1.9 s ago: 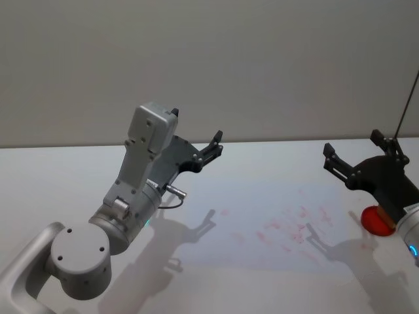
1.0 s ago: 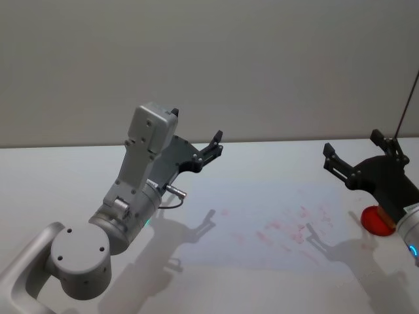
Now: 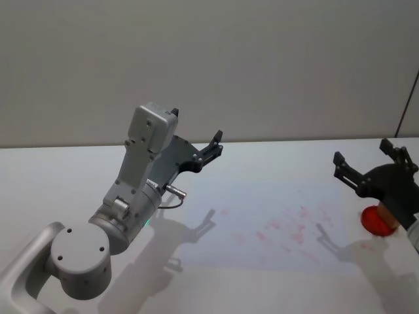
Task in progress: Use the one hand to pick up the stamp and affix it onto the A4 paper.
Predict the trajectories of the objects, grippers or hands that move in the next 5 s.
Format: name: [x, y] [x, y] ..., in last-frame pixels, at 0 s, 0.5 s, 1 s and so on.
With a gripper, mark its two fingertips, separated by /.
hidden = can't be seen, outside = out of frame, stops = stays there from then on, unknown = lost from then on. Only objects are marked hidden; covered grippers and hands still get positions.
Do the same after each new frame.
wooden stamp: [389, 213] [389, 213] [389, 213] [389, 213] [389, 213] [389, 213] [389, 214] [388, 209] [383, 194] [344, 200] [305, 209]
robot's right gripper: [337, 159]/[380, 146] [354, 176]/[396, 163] [367, 195]/[407, 183] [374, 204]/[412, 194] [367, 214]/[404, 204] [370, 214]/[395, 207] [377, 212]/[385, 210] [376, 207]/[384, 205] [370, 192]/[378, 189] [332, 197]/[340, 194] [283, 213]/[290, 209]

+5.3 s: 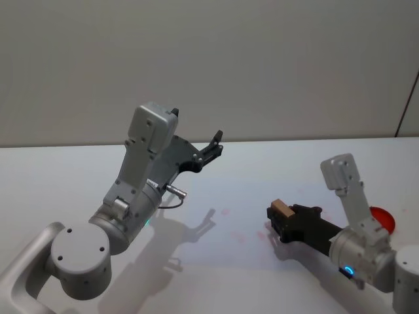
wooden stamp: [282, 215] [277, 213] [272, 212] [267, 211] [268, 207] [269, 203] [274, 186] [301, 181] [343, 192] [367, 208] [372, 212]
robot's right gripper: [270, 213]/[277, 210] [260, 208]/[267, 204] [256, 208]/[263, 204] [257, 210]/[264, 206] [259, 212]/[266, 208] [259, 209]/[266, 205] [262, 184]/[269, 180] [286, 176]/[294, 172] [331, 189]/[339, 186] [357, 207]/[365, 203] [360, 212]/[368, 209]

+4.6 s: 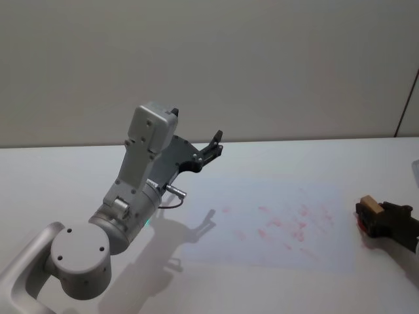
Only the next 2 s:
wooden stamp: [371, 211] [373, 213] [378, 205] stops
round red ink pad: [375, 221] [376, 221] [380, 215] stops
robot's right gripper: [359, 209]/[366, 206] [361, 213]/[368, 209] [355, 212]/[375, 204] [345, 202]/[379, 190] [344, 190]/[379, 179]

